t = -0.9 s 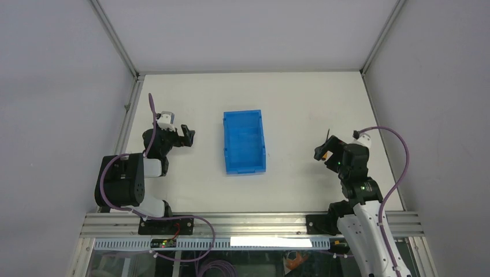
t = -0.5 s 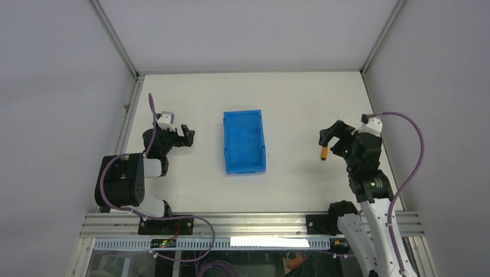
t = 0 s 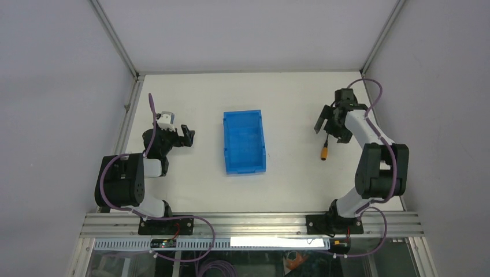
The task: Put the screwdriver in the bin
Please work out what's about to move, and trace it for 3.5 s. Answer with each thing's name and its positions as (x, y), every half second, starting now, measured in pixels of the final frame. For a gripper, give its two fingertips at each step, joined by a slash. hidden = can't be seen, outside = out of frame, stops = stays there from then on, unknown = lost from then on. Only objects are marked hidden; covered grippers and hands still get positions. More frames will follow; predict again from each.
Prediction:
orange-handled screwdriver: (325, 146) (325, 146) (290, 137) (254, 128) (244, 148) stops
robot's right gripper: (319, 132)/(337, 140) (324, 148)/(326, 149) (324, 135)/(325, 136) (256, 127)/(258, 127) (243, 151)/(244, 151) (240, 153)/(247, 151) (234, 137)/(251, 134) (279, 121)/(303, 120)

